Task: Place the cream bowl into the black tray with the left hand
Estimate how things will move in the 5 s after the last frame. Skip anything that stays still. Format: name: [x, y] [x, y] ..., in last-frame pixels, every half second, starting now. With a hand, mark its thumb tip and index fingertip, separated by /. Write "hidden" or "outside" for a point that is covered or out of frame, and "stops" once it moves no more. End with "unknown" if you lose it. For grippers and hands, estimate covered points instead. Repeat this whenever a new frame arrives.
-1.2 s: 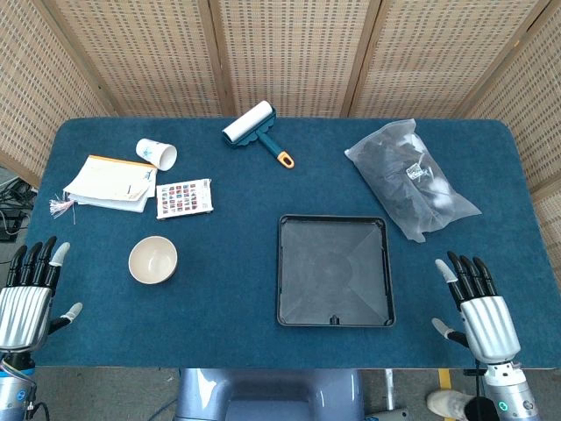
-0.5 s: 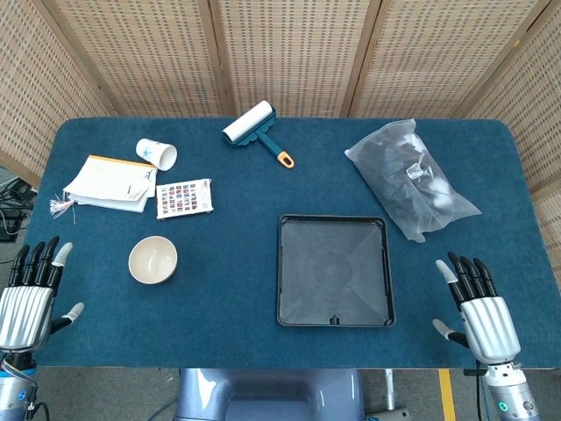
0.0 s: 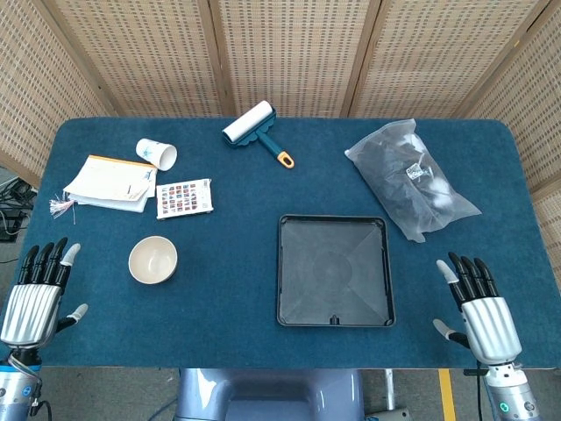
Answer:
cream bowl: [153, 260] [153, 260] [153, 260] [153, 260] [153, 257] [154, 252] [168, 241] [235, 229] [300, 246] [337, 272] [334, 276]
left robot hand: [85, 307]/[77, 246] [105, 301]/[107, 267] [122, 289]/[128, 266] [135, 289]/[139, 264] [141, 283]/[143, 262] [144, 276]/[147, 260] [156, 265]/[160, 249] [219, 251]/[225, 237] [283, 265]/[292, 252] [322, 288]/[333, 276] [322, 292]/[336, 279]
right robot hand: [436, 322]/[440, 262] [437, 322]/[440, 262] [437, 322]/[442, 261] [438, 321]/[444, 261] [440, 320]/[445, 260] [440, 320]/[447, 260] [442, 319]/[449, 259] [450, 315]/[459, 255] [459, 311]/[472, 251] [466, 308]/[482, 248] [465, 308]/[481, 248]

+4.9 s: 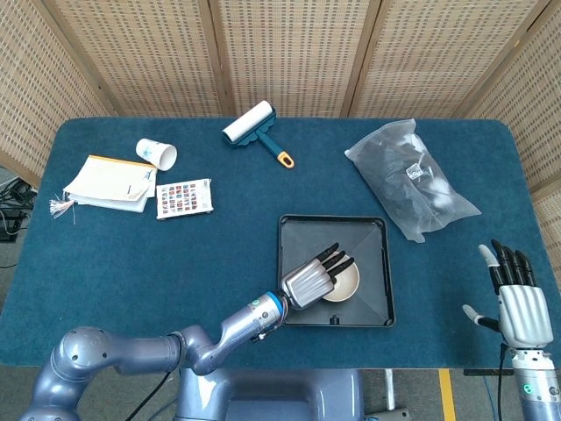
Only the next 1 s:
left robot hand: [321, 292]/[334, 281] [302, 280]/[326, 250] [211, 272]/[228, 222]
right robot hand: [465, 308]/[481, 247] [461, 309]/[475, 249] [449, 315]/[459, 254]

